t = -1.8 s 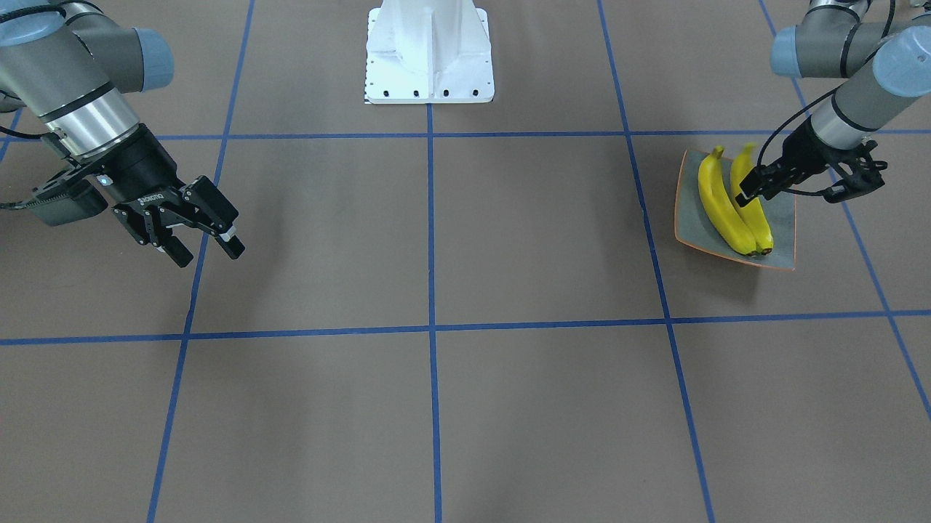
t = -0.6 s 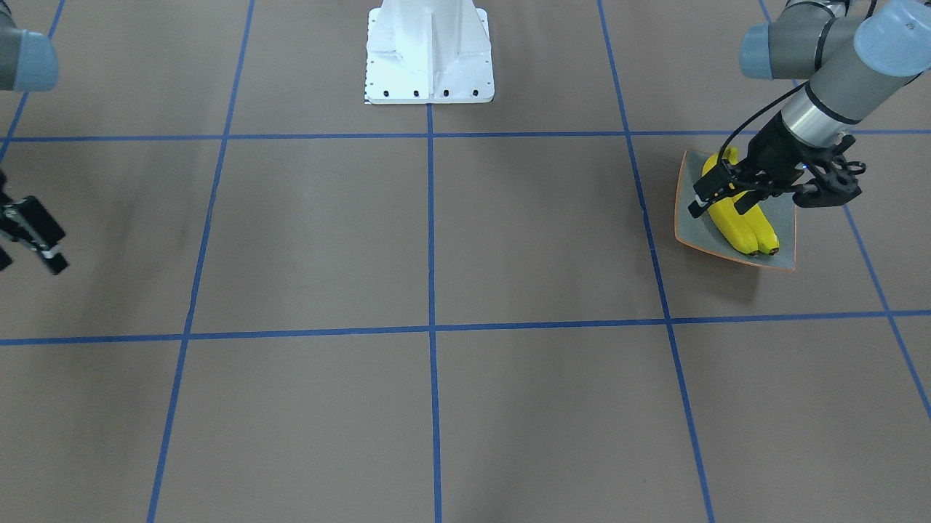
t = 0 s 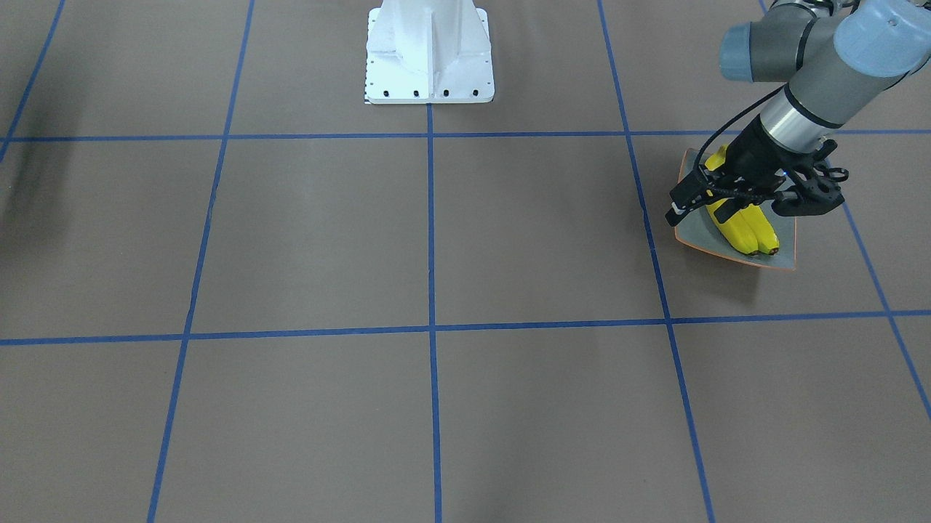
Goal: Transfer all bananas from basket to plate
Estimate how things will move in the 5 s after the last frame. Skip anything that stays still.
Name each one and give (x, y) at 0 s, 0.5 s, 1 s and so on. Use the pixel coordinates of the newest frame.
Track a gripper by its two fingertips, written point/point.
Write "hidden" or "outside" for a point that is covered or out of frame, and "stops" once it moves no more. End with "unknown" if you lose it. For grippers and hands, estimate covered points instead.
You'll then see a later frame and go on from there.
bright yellow banana: hidden hidden hidden hidden hidden hidden hidden hidden hidden (73, 262) (169, 244)
robot's left gripper: (715, 220)/(670, 222) (700, 224)/(655, 228) (697, 222)/(653, 226) (696, 221)/(652, 225) (695, 220)/(652, 225) (687, 215)/(645, 221) (674, 212)/(633, 218) (669, 210)/(627, 217) (652, 221)/(609, 225) (613, 241)/(570, 232) (518, 227)/(473, 206)
robot's right gripper: outside outside outside outside outside outside outside outside outside (102, 275)/(77, 273) (229, 260)/(204, 261)

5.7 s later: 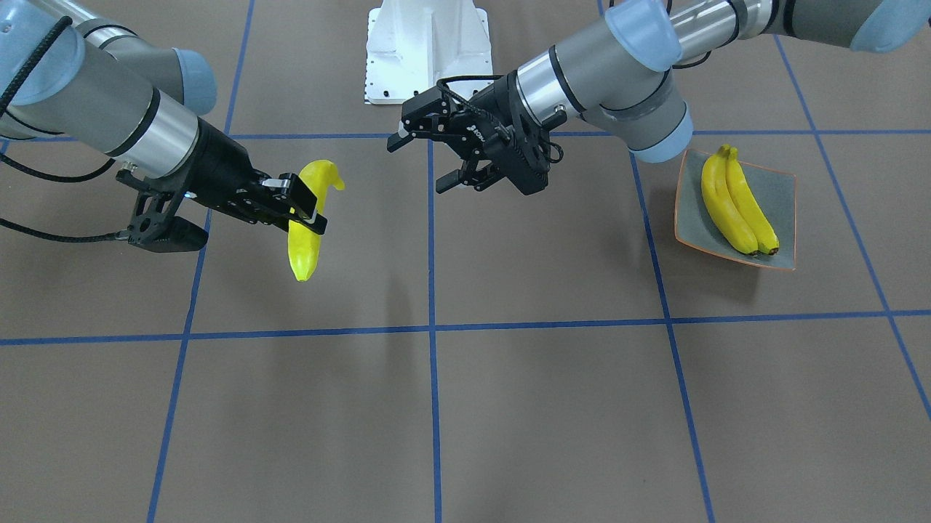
bright yellow banana: (308, 218) (330, 205) (352, 191) (366, 180) (369, 177) (369, 176) (378, 179) (422, 191) (551, 220) (674, 248) (703, 237)
robot's left gripper: (435, 187)/(391, 148) (414, 180)/(374, 137) (402, 171)/(364, 126) (396, 168)/(359, 125) (389, 165)/(356, 126) (383, 160)/(356, 129) (373, 150)/(357, 130) (415, 173)/(399, 158) (571, 226)/(555, 222) (660, 231)/(644, 234) (711, 211)/(691, 217)
robot's right gripper: (322, 228)/(300, 230) (354, 214)/(331, 216) (373, 201)/(350, 204) (381, 190)/(358, 194) (384, 185)/(360, 190) (385, 183)/(362, 188) (390, 176)/(353, 187) (341, 192)/(296, 204) (280, 248)/(237, 251) (265, 274)/(223, 273) (264, 288)/(221, 286)

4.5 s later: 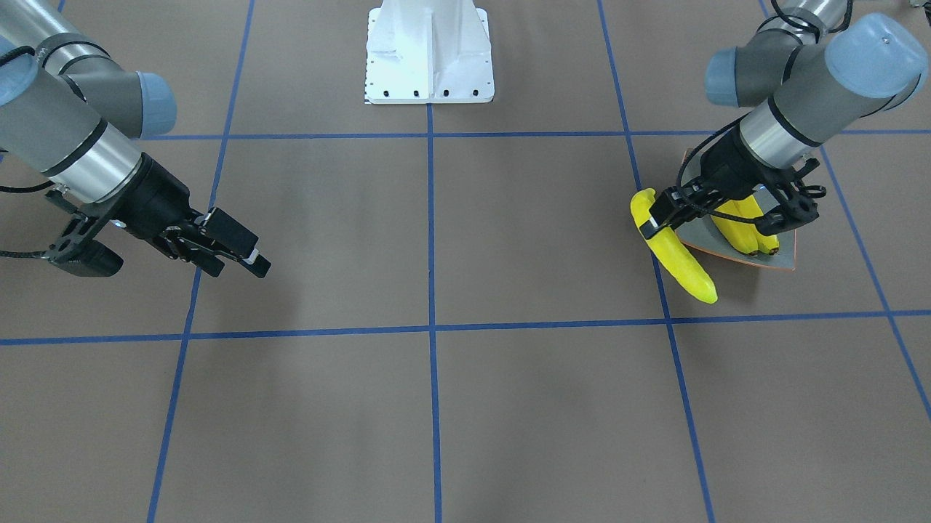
bright yellow banana: (672, 248) (701, 237) (731, 226) (738, 220) (739, 216) (739, 216) (737, 216) (731, 216) (725, 215) stops
robot's left gripper: (657, 232)/(641, 235) (708, 212)/(689, 218) (719, 202)/(698, 208) (726, 197)/(706, 205) (722, 187)/(702, 197) (723, 190)/(702, 199) (732, 189)/(695, 205) (736, 189)/(685, 210) (688, 207)/(634, 219) (664, 210)/(611, 216) (659, 210)/(605, 217)
robot's right gripper: (265, 272)/(223, 272) (264, 288)/(221, 285) (264, 291)/(221, 288) (265, 290)/(223, 287) (265, 288)/(223, 285) (263, 289)/(221, 285) (264, 289)/(221, 285) (257, 288)/(215, 284) (144, 290)/(100, 288) outside outside

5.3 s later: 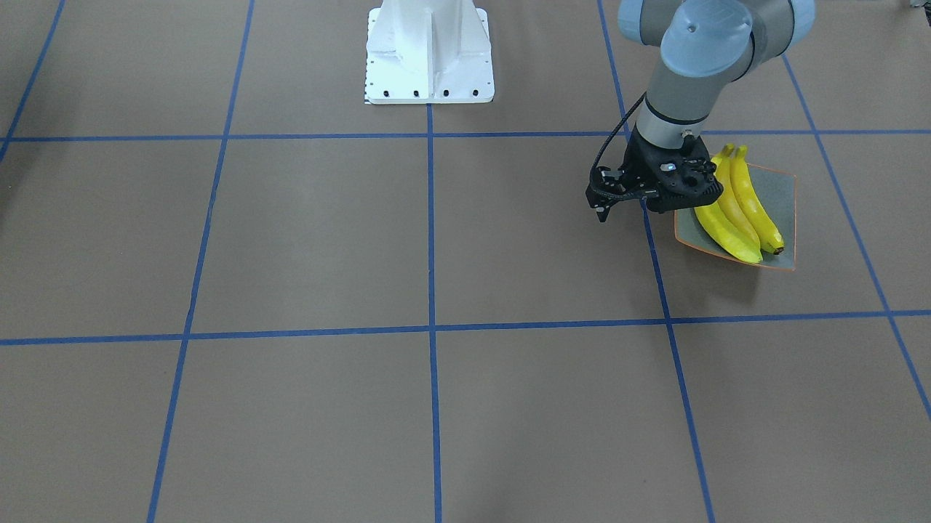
golden yellow banana: hidden hidden hidden hidden hidden hidden hidden hidden hidden (178, 294) (256, 254)
robot's left gripper: (656, 210)/(602, 217) (654, 211)/(600, 218) (653, 210)/(599, 217) (653, 210)/(599, 217) (651, 210)/(597, 217) (646, 211)/(592, 218) (630, 234)/(577, 235) (603, 248)/(552, 245) (549, 228)/(499, 218) (502, 210)/(452, 192) (443, 204)/(395, 173)
robot's right gripper: outside outside outside outside outside outside outside outside (64, 349)/(45, 348) (186, 300)/(168, 302) (293, 249)/(275, 252)

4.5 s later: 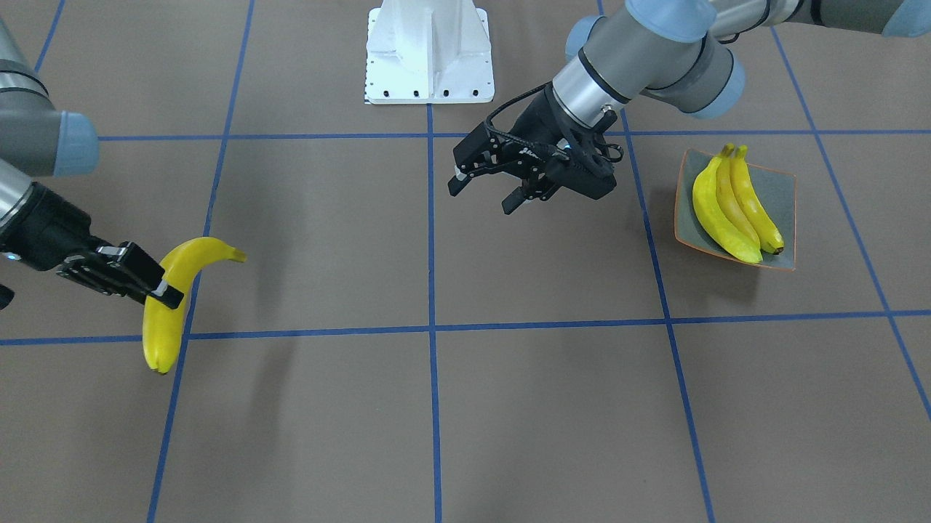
golden yellow banana: (173, 296) (251, 257) (329, 217) (356, 204) (367, 199) (372, 195) (372, 192) (372, 190) (369, 190) (432, 207) (535, 235)
robot's left gripper: (505, 211)/(456, 193) (447, 204)/(399, 175) (419, 190)/(374, 151) (411, 183)/(368, 141) (406, 180)/(364, 139) (399, 180)/(356, 139) (391, 177)/(352, 139) (386, 177)/(352, 144) (374, 171)/(354, 151) (388, 171)/(368, 152) (499, 211)/(479, 200)
robot's right gripper: (178, 303)/(160, 305) (288, 252)/(270, 255) (343, 218)/(324, 223) (370, 203)/(352, 209) (377, 200)/(358, 207) (380, 196)/(361, 203) (381, 193)/(361, 200) (380, 191)/(361, 197) (380, 190)/(361, 197) (356, 189)/(314, 204) (271, 231)/(231, 238)

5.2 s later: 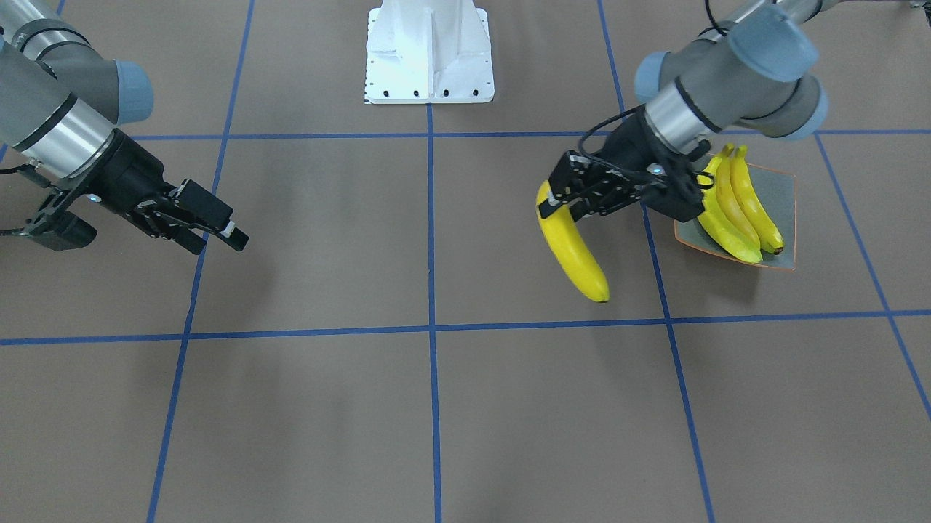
golden yellow banana: (569, 244) (650, 234) (731, 223) (812, 213) (811, 210) (803, 207) (796, 205) (786, 205) (776, 205) stops
robot's left gripper: (553, 221)/(533, 213) (685, 232)/(665, 233) (781, 211)/(756, 215) (807, 192)/(781, 196) (789, 187)/(765, 191) (790, 181)/(766, 186) (787, 181)/(763, 185) (794, 181)/(754, 187) (791, 186)/(737, 192) (782, 201)/(726, 204) (851, 212)/(790, 211)
robot's right gripper: (245, 246)/(206, 250) (211, 269)/(173, 267) (202, 280)/(163, 276) (198, 286)/(160, 281) (198, 286)/(160, 281) (198, 287)/(160, 282) (197, 287)/(159, 282) (197, 287)/(159, 282) (197, 286)/(160, 281) (168, 299)/(131, 292) (71, 320)/(20, 314)

